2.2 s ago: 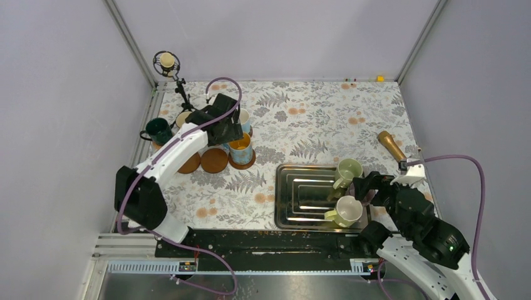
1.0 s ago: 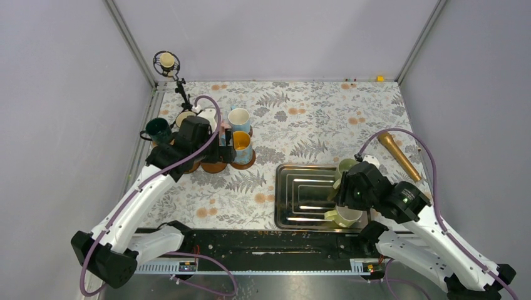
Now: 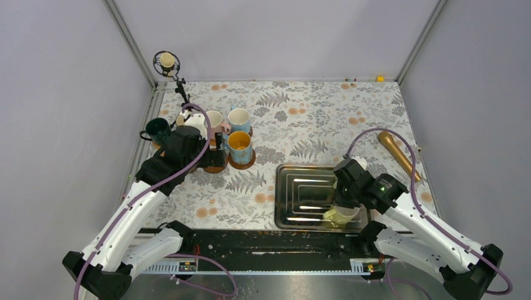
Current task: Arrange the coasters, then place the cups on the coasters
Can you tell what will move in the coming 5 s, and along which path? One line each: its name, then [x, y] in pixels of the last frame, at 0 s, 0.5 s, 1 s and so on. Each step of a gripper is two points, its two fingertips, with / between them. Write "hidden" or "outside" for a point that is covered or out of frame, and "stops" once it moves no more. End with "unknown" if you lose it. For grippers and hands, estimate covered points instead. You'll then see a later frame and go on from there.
pale yellow mug with white interior: [344, 211] [328, 199] [312, 196] [301, 198] [300, 198] [300, 197] [300, 197] [297, 192] [292, 181] [225, 136] [178, 140]
robot's left gripper: [199, 152]/[225, 153] [195, 151]/[222, 152] [188, 150]/[215, 148] [185, 150]/[212, 145] [216, 151]/[238, 152] [270, 174]/[287, 180] [285, 189]/[297, 194] [289, 192]/[289, 192] [280, 174]/[281, 174] [208, 131]/[209, 131] [165, 148]/[166, 148]
robot's right gripper: [334, 201]/[334, 201] [327, 194]/[327, 194] [302, 191]/[302, 191] [291, 197]/[293, 196] [289, 192]/[297, 186] [335, 178]/[347, 175] [347, 183]/[360, 180] [346, 184]/[359, 182] [339, 186]/[362, 182] stops

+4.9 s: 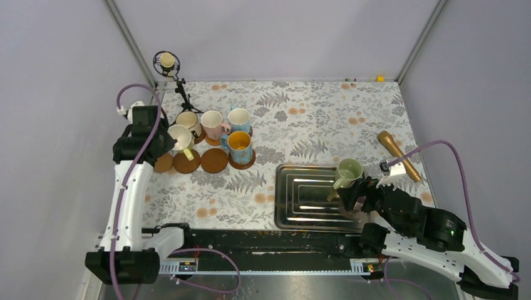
pale yellow mug with white interior: [181, 139] [159, 147] [156, 151] stops
robot's left gripper: [168, 144]/[169, 144] [149, 156]/[149, 155] [144, 158]/[145, 158] [148, 160]/[148, 160] [148, 160]/[148, 159] [148, 157]/[148, 156] [148, 157]/[149, 156] [147, 157]/[148, 154] [139, 162]/[149, 141] [150, 140]/[166, 117] [205, 138]/[225, 130]

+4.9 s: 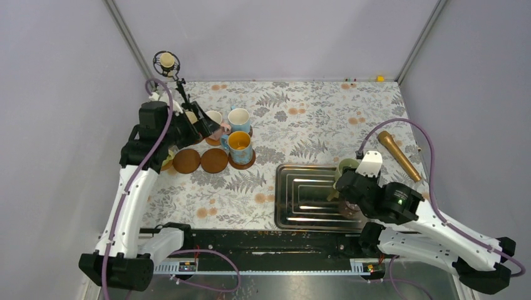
mauve mug with black handle: [357, 198] [357, 198] [357, 198] [354, 199] [347, 200] [322, 195] [302, 199] [292, 202] stops
robot's left gripper: [199, 135]/[219, 125] [214, 149]/[234, 148] [212, 148]/[232, 147] [211, 148]/[232, 147] [209, 149]/[231, 147] [203, 150]/[225, 146] [197, 148]/[220, 144] [197, 148]/[220, 144] [211, 152]/[231, 151] [246, 176]/[264, 180] [271, 192]/[286, 199]
robot's right gripper: [342, 186]/[359, 187] [337, 193]/[354, 195] [340, 194]/[356, 196] [341, 195]/[350, 195] [339, 194]/[339, 194] [313, 187]/[313, 187] [289, 191]/[289, 191] [282, 196]/[285, 195] [282, 188]/[287, 187] [313, 181]/[334, 177] [329, 178]/[352, 176]

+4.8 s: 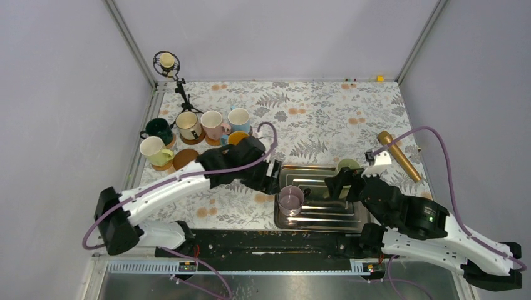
mauve mug with black handle: [292, 201] [293, 200] [295, 200] [294, 201] [289, 192] [261, 169] [207, 145] [188, 147] [189, 150] stops
robot's left gripper: [262, 185]/[279, 191] [276, 196]/[287, 200] [282, 193]/[286, 195] [281, 194]/[286, 196] [280, 192]/[281, 192] [250, 162]/[250, 162] [191, 149]/[192, 149] [176, 155]/[177, 155] stops

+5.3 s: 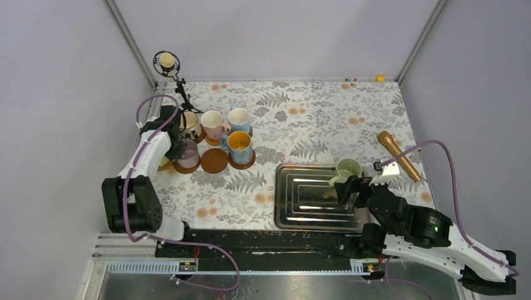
robot's left gripper: [176, 159]/[177, 158] [175, 160]/[176, 159] [175, 160]/[176, 160] [174, 160]/[176, 158] [172, 159]/[176, 155] [179, 145]/[184, 141] [203, 157]/[207, 155] [196, 152]/[200, 150] [198, 153]/[203, 149] [205, 149]/[225, 141] [198, 149]/[222, 145]
robot's right gripper: [335, 183]/[359, 181] [336, 183]/[360, 181] [337, 183]/[361, 181] [338, 183]/[361, 181] [338, 183]/[361, 181] [338, 183]/[361, 181] [337, 183]/[360, 181] [337, 183]/[360, 181] [339, 184]/[363, 182] [334, 182]/[356, 177] [332, 178]/[345, 174]

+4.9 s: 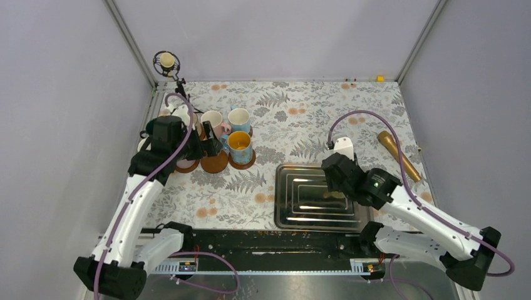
light green mug: hidden [347, 174] [347, 174] [348, 175] [348, 175] [347, 175] [348, 172] [321, 183] [301, 195] [296, 198] [295, 199]
robot's left gripper: [198, 149]/[222, 145] [198, 153]/[222, 150] [198, 153]/[221, 150] [198, 153]/[221, 150] [197, 154]/[221, 150] [196, 153]/[219, 150] [193, 153]/[218, 149] [186, 152]/[211, 147] [183, 153]/[209, 147] [183, 153]/[208, 148] [198, 156]/[221, 151]
robot's right gripper: [332, 178]/[346, 175] [330, 173]/[341, 171] [329, 173]/[337, 172] [335, 165]/[344, 164] [335, 168]/[342, 167] [337, 171]/[338, 171] [339, 168]/[339, 168] [311, 183]/[311, 183] [293, 194]/[293, 194] [288, 196]/[291, 195] [284, 189]/[298, 182]

